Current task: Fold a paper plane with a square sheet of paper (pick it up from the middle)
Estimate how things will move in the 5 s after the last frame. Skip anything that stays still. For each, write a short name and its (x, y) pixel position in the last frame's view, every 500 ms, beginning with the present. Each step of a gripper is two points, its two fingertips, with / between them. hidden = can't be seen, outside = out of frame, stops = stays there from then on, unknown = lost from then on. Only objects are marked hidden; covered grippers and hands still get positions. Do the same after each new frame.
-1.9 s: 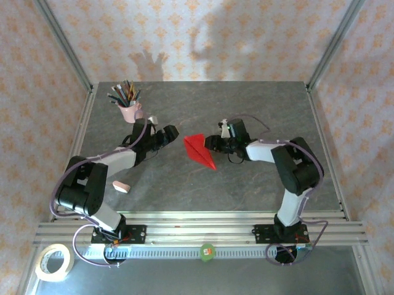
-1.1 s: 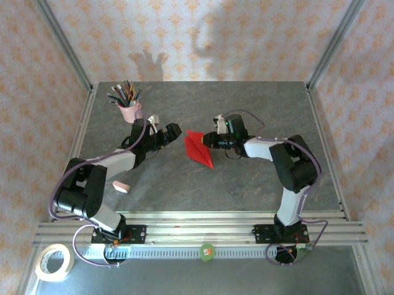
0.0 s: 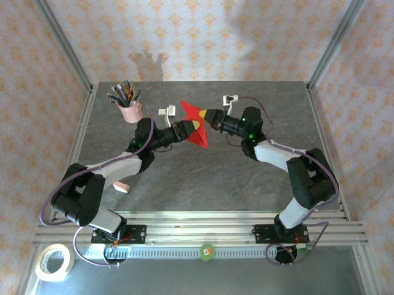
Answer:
red folded paper: (195, 124) (195, 122) (196, 120) (194, 119) (182, 117) (176, 125) (193, 138) (198, 140) (198, 143) stops
robot's left gripper: (196, 126)/(199, 124) (197, 124)/(199, 123) (197, 124)/(198, 123) (196, 125)/(196, 125) (184, 122)/(185, 122) (179, 137)/(180, 137) (188, 146)/(189, 146) (198, 151)/(205, 155) (195, 153)/(204, 154) (185, 147)/(192, 146) (187, 149)/(192, 147)
robot's right gripper: (200, 114)/(200, 114) (200, 114)/(200, 114) (200, 114)/(201, 115) (201, 113)/(203, 116) (222, 109)/(227, 113) (244, 112)/(251, 117) (249, 115)/(255, 121) (247, 117)/(254, 123) (243, 119)/(250, 126) (240, 124)/(246, 130) (219, 139)/(225, 146)

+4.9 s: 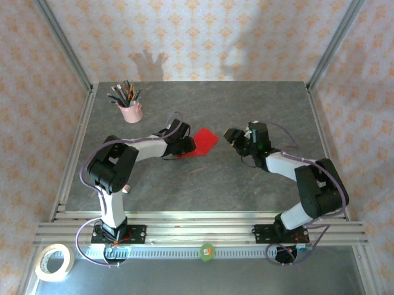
red folded paper: (199, 144) (196, 150) (195, 153) (195, 153) (195, 153) (195, 154) (195, 154) (195, 153) (196, 152) (202, 149) (204, 148)
robot's left gripper: (187, 149)/(193, 146) (184, 156)/(189, 152) (183, 160)/(186, 156) (186, 159)/(187, 157) (187, 155)/(189, 154) (186, 157)/(187, 156) (186, 157)/(188, 156) (186, 157)/(188, 156) (185, 154)/(189, 150) (188, 151)/(201, 152) (193, 151)/(204, 158)
robot's right gripper: (225, 135)/(231, 141) (205, 153)/(210, 159) (200, 156)/(203, 159) (196, 159)/(198, 160) (196, 159)/(198, 160) (203, 153)/(208, 157) (201, 160)/(205, 163) (200, 158)/(202, 159) (204, 159)/(204, 159) (210, 154)/(210, 154) (212, 151)/(212, 151)

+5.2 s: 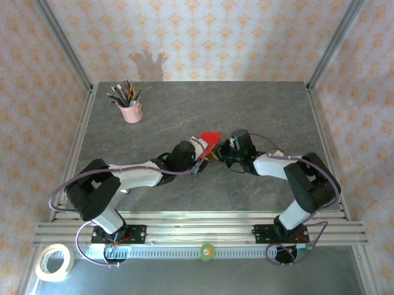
robot's left gripper: (196, 152)/(205, 159) (199, 156)/(205, 162) (202, 156)/(204, 157) (201, 158)/(201, 158) (203, 159)/(203, 159) (202, 158)/(203, 157) (201, 158)/(201, 157) (201, 159)/(201, 159) (198, 161)/(201, 158) (193, 161)/(200, 159) (193, 163)/(200, 162)
robot's right gripper: (211, 151)/(211, 151) (211, 152)/(211, 152) (211, 149)/(213, 153) (220, 141)/(226, 149) (215, 145)/(227, 150) (208, 151)/(221, 154) stops

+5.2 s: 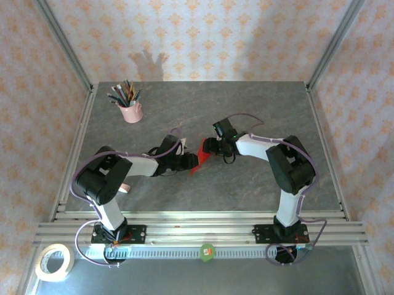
robot's left gripper: (194, 163)/(199, 162) (194, 163)/(197, 162) (194, 163)/(197, 163) (194, 163)/(197, 163) (194, 163)/(197, 163) (194, 164)/(197, 163) (194, 164)/(196, 163) (194, 164)/(196, 163) (190, 161)/(194, 160) (199, 156)/(200, 156) (201, 163)/(202, 163)
robot's right gripper: (206, 151)/(219, 152) (206, 150)/(219, 152) (209, 148)/(221, 150) (199, 151)/(204, 152) (201, 152)/(206, 153) (202, 152)/(207, 153) (200, 152)/(204, 153) stops

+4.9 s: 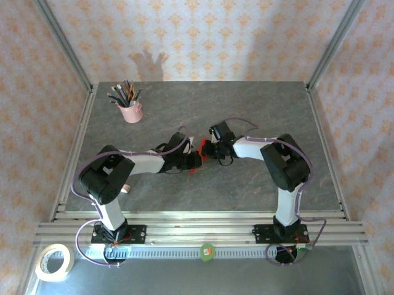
robot's left gripper: (201, 162)/(202, 162) (201, 164)/(201, 164) (199, 166)/(200, 166) (192, 174)/(192, 174) (190, 164)/(191, 164) (196, 165)/(196, 165) stops
robot's right gripper: (203, 154)/(204, 154) (203, 154)/(203, 154) (203, 154)/(203, 154) (203, 154)/(203, 154) (202, 155)/(203, 155) (200, 157)/(201, 157) (199, 154)/(200, 155) (202, 156)/(203, 156) (209, 150)/(209, 150) (223, 139)/(224, 139) (206, 152)/(206, 152)

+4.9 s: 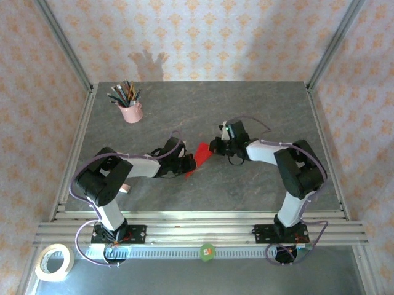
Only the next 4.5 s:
red folded paper: (201, 157) (199, 157) (198, 156) (198, 156) (200, 156) (200, 158) (201, 158) (204, 158) (207, 158) (209, 157)
robot's left gripper: (195, 166)/(195, 166) (196, 166)/(197, 166) (201, 161)/(202, 161) (191, 172)/(193, 171) (168, 154)/(179, 150) (150, 147)/(168, 143) (147, 148)/(166, 144) stops
robot's right gripper: (210, 148)/(210, 148) (204, 154)/(204, 154) (203, 153)/(203, 153) (203, 153)/(203, 153) (202, 144)/(208, 145) (195, 149)/(207, 152) (199, 152)/(209, 155) (204, 154)/(210, 156) (211, 155)/(213, 155) (217, 153)/(217, 153)

